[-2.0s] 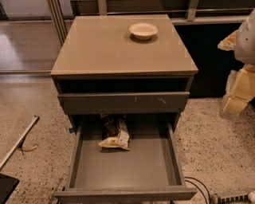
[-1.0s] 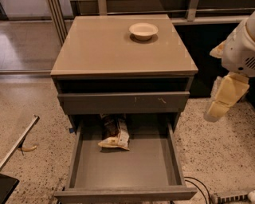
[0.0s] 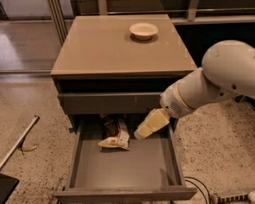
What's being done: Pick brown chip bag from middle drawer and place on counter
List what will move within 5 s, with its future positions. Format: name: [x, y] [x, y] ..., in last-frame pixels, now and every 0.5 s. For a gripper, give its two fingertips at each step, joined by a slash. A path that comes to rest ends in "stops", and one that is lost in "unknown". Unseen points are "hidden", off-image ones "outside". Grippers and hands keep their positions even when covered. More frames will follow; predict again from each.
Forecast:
brown chip bag: [114, 131] [114, 131] [114, 131] [114, 131] [114, 131] [114, 131] [114, 131] [114, 131] [114, 131] [113, 132] [109, 133]
robot gripper with yellow fingers: [139, 137]/[136, 133] [119, 139]/[116, 134] [117, 133]/[115, 129] [117, 136]/[115, 133] [116, 144]/[115, 140] [115, 149]/[113, 145] [111, 150]/[111, 145] [109, 146]/[110, 141] [104, 145]/[106, 140] [100, 144]/[103, 138] [100, 141]/[103, 135]

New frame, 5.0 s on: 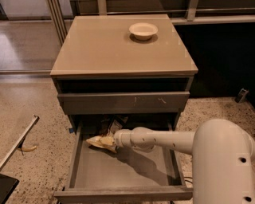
brown chip bag: [109, 133] [109, 134] [109, 138] [114, 143] [125, 146] [134, 142] [141, 122] [153, 97] [159, 78] [159, 64] [153, 51]
robot gripper with yellow fingers: [100, 141]/[103, 135] [104, 141]/[106, 138] [109, 141]/[110, 139] [115, 142]/[116, 139] [127, 141]/[127, 138] [136, 134]/[137, 131] [143, 113]/[143, 109] [156, 86]/[156, 82] [163, 65]/[163, 61] [163, 49]/[163, 45] [157, 35]/[157, 30]

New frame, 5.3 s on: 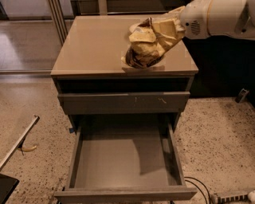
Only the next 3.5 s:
brown chip bag: [149, 43] [138, 45] [126, 50] [118, 52] [114, 53] [113, 53] stops
robot gripper with yellow fingers: [153, 25]/[153, 21] [140, 29]/[141, 25] [128, 36]/[129, 32] [121, 42]/[121, 38] [117, 45]/[118, 41] [115, 47]/[116, 43] [113, 50]/[118, 42] [111, 53]/[120, 41]

